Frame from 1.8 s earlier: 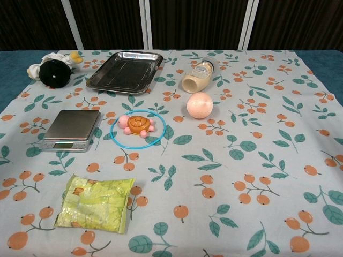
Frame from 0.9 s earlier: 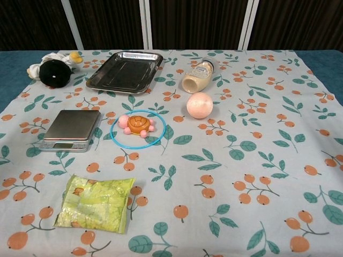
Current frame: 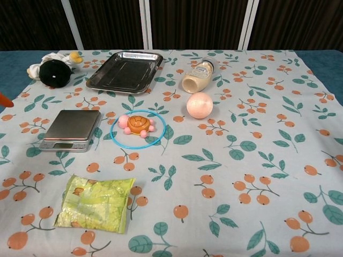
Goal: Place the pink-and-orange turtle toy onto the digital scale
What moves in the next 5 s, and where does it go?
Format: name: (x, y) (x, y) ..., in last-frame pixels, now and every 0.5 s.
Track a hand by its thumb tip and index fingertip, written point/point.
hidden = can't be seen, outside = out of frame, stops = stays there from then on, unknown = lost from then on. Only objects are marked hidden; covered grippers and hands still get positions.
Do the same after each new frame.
five-fingered robot hand: (0, 139)/(12, 105) (6, 151)/(33, 125) (8, 160)/(43, 138) (7, 164)/(42, 142) (9, 163)/(44, 143) (9, 164)/(44, 144) (10, 165)/(45, 144) (4, 158)/(40, 126) (26, 115)/(64, 61) (87, 102)/(122, 50) (124, 120)/(155, 83)

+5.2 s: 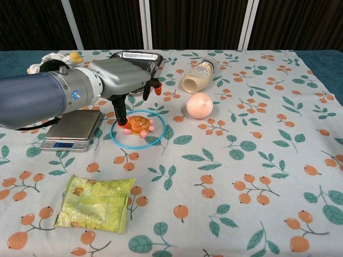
pink-and-orange turtle toy: (137, 125) (137, 125) (138, 124) (138, 124) (126, 109) (85, 97) (73, 111) (73, 116) (69, 117) stops
five-fingered robot hand: (130, 127)/(159, 94) (132, 132)/(155, 109) (134, 130)/(154, 111) (138, 130)/(154, 115) (127, 116)/(143, 101) (84, 104)/(102, 89) (71, 117)/(91, 102) (69, 124)/(92, 108) (64, 124)/(88, 107) (55, 119)/(89, 94) (57, 95)/(88, 63)

